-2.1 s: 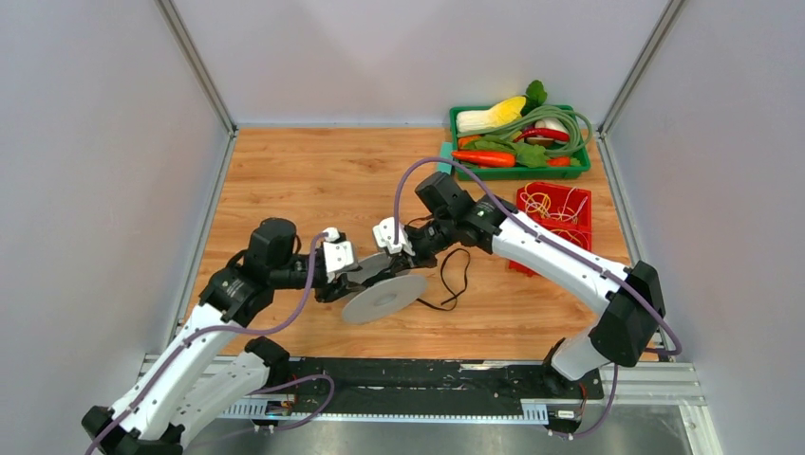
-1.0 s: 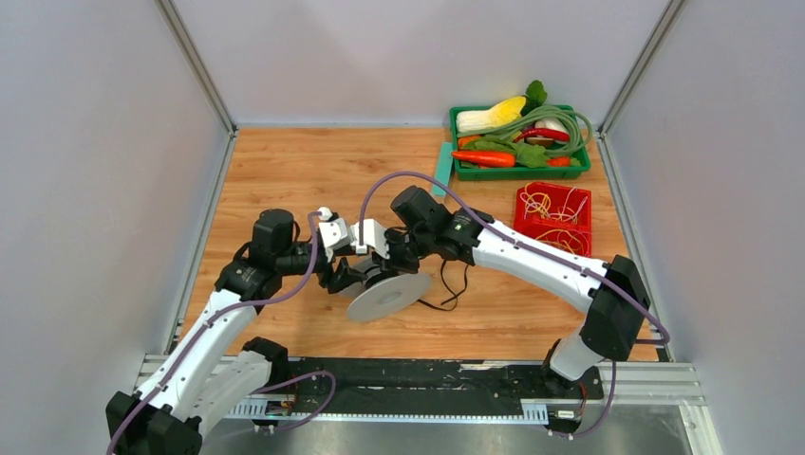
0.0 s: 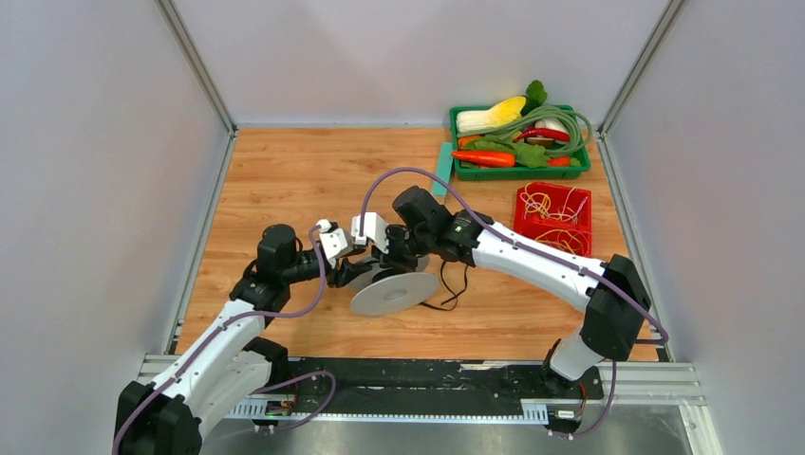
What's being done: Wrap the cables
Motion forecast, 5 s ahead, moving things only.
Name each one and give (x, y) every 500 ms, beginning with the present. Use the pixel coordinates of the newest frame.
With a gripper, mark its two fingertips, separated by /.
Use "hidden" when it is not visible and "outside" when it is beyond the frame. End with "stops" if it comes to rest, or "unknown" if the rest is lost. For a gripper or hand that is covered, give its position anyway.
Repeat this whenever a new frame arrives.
grey spool: (389, 283) (391, 278) (385, 278) (375, 261) (367, 233) (365, 226) (362, 227) (345, 213) (336, 209) (352, 228) (360, 253)
black cable: (439, 282) (439, 282) (435, 280) (423, 271) (411, 259) (408, 258) (400, 258) (387, 249) (354, 245) (339, 235) (355, 195)
robot's left gripper: (365, 252)/(371, 267) (371, 263)/(371, 263) (362, 267)/(362, 267) (348, 253)/(348, 253) (333, 222)/(333, 222) (331, 217)/(331, 217) (329, 218)/(329, 218) (316, 211)/(316, 211) (308, 202)/(308, 202) (333, 216)/(333, 216) (340, 247)/(340, 247)
robot's right gripper: (382, 264)/(382, 264) (382, 262)/(382, 261) (397, 260)/(404, 231) (444, 236)/(463, 209) (444, 272)/(456, 240) (462, 287)/(464, 255) (460, 307)/(453, 285) (452, 309)/(452, 309) (392, 297)/(392, 297) (310, 228)/(310, 228) (343, 101)/(343, 101)

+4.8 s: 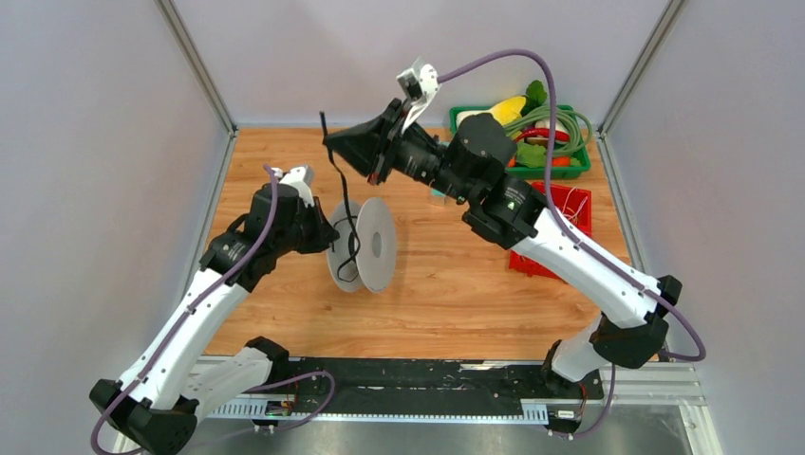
grey spool: (362, 245) (355, 269) (363, 270) (354, 249) (351, 205) (356, 180) (375, 165) (376, 155) (364, 151) (365, 162) (367, 173)
black cable: (346, 207) (372, 171) (392, 168) (394, 191) (331, 241) (327, 187) (385, 229) (379, 200) (350, 175) (365, 200) (365, 202)
robot's left gripper: (337, 234)/(337, 234) (332, 257)/(332, 257) (340, 260)/(340, 260) (323, 239)/(323, 239) (314, 193)/(314, 193) (312, 169)/(312, 169) (329, 155)/(329, 155) (330, 149)/(330, 149) (321, 147)/(321, 147) (326, 158)/(326, 158) (328, 170)/(328, 170)
robot's right gripper: (328, 136)/(328, 136) (404, 57)/(404, 57) (446, 50)/(446, 50) (479, 112)/(480, 112) (452, 180)/(475, 177) (448, 226)/(469, 191) (424, 255)/(433, 213) (400, 271)/(408, 232) (428, 268)/(433, 227) (401, 271)/(387, 251) (392, 240)/(377, 230)

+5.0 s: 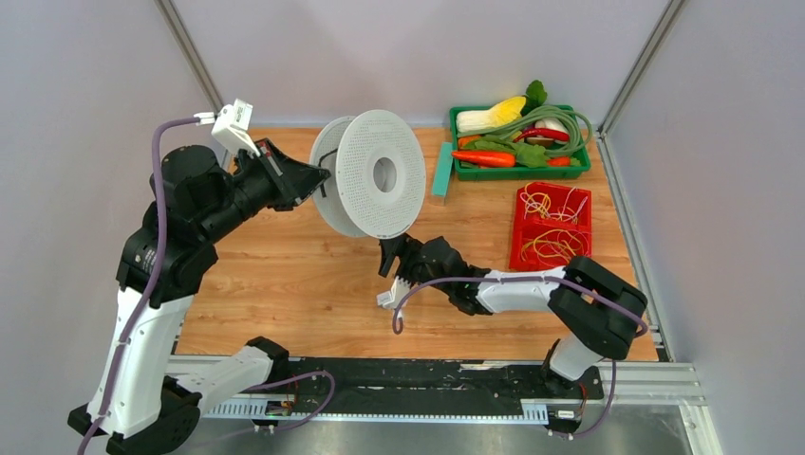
grey spool: (367, 173) (357, 181) (369, 187) (377, 196) (380, 216) (373, 213) (378, 207) (378, 212) (376, 223) (373, 215) (372, 207)
black cable: (365, 202) (380, 222) (390, 238) (371, 232) (360, 196) (375, 192) (380, 188) (375, 198) (368, 222) (384, 243) (398, 249)
robot's left gripper: (328, 170)/(328, 170) (321, 173)/(321, 173) (336, 183)/(336, 183) (346, 190)/(346, 190) (350, 207)/(350, 207) (347, 211)/(347, 211) (350, 206)/(350, 206) (354, 206)/(354, 206) (354, 208)/(354, 208) (343, 199)/(343, 199) (344, 194)/(344, 194)
robot's right gripper: (392, 239)/(377, 229) (379, 253)/(379, 253) (377, 286)/(377, 286) (348, 277)/(348, 277) (343, 180)/(343, 180) (389, 162)/(389, 162) (400, 161)/(400, 161) (375, 180)/(375, 180) (367, 244)/(367, 244) (399, 317)/(399, 317) (433, 325)/(433, 325)

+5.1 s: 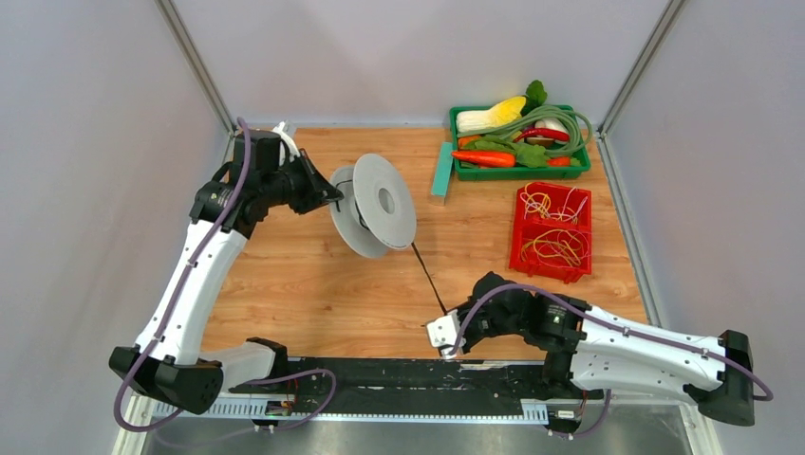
grey spool: (372, 206) (372, 212) (375, 226) (373, 242) (378, 236) (383, 227) (382, 221) (386, 224) (398, 243) (402, 265) (404, 265)
black cable: (401, 250) (393, 250) (365, 235) (366, 216) (376, 214) (380, 219) (381, 208) (368, 209) (389, 223) (414, 240) (416, 240)
robot's left gripper: (340, 194)/(340, 194) (337, 196)/(337, 196) (351, 212)/(351, 212) (347, 225)/(347, 225) (347, 221)/(347, 221) (354, 219)/(354, 219) (358, 206)/(358, 206) (354, 202)/(354, 202) (370, 215)/(370, 215) (367, 232)/(367, 232) (369, 232)/(369, 232)
robot's right gripper: (437, 326)/(437, 325) (428, 333)/(428, 333) (337, 278)/(337, 278) (370, 179)/(370, 179) (403, 182)/(403, 182) (417, 195)/(419, 197) (434, 173)/(441, 183) (453, 172)/(468, 172) (475, 222)/(492, 185) (487, 255)/(499, 219) (467, 254)/(471, 232)

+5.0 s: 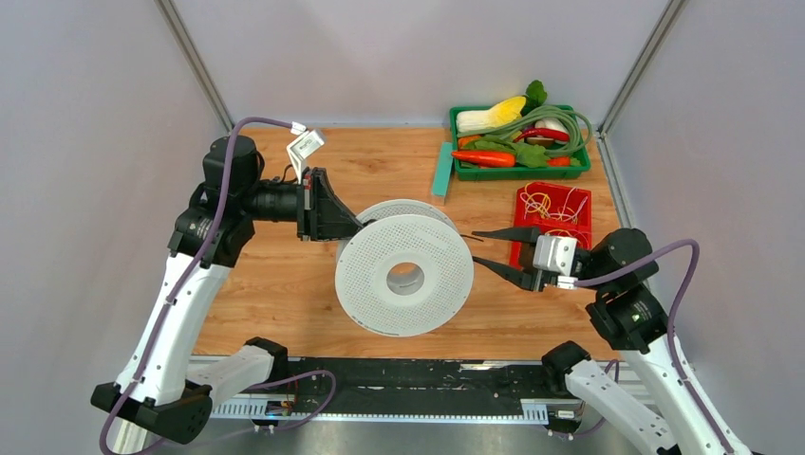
grey spool: (404, 265) (408, 244) (401, 178) (373, 138) (366, 137) (365, 142) stops
black cable: (416, 240) hidden hidden hidden (367, 147) (366, 150) (365, 147) hidden hidden hidden hidden
robot's left gripper: (369, 231)/(369, 231) (373, 218)/(373, 218) (359, 163)/(359, 163) (344, 147)/(344, 147) (340, 144)/(340, 144) (345, 146)/(345, 144) (344, 167)/(346, 152) (344, 180)/(345, 162) (340, 182)/(343, 162) (322, 171)/(332, 153) (296, 201)/(318, 195)
robot's right gripper: (466, 254)/(470, 232) (464, 235)/(464, 235) (438, 195)/(438, 195) (400, 150)/(400, 150) (385, 144)/(385, 144) (387, 146)/(387, 146) (383, 141)/(383, 141) (387, 151)/(387, 151) (385, 157)/(393, 161) (390, 148)/(414, 156) (421, 144)/(455, 136)

